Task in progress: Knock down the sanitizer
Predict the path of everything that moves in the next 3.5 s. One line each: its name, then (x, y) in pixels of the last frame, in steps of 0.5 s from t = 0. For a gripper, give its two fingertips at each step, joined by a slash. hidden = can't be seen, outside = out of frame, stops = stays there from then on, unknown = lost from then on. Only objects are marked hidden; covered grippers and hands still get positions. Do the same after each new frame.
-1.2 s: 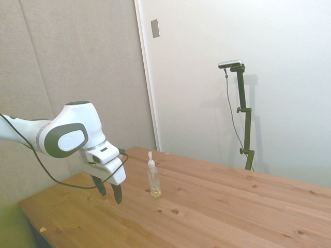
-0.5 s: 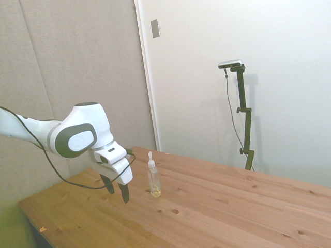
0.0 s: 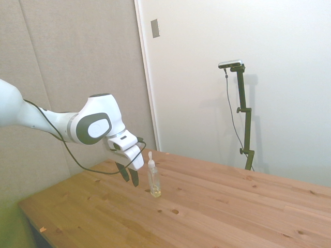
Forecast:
clear sanitizer pump bottle: (154, 179) (156, 178) (158, 178) (167, 179) (177, 181) stops
gripper: (137, 182)/(127, 177) (137, 173)/(134, 172) (144, 172)/(144, 172) (160, 165)/(160, 165) (172, 159)/(172, 159) (169, 162)/(169, 162) (158, 169)/(155, 167) (145, 178)/(138, 173)

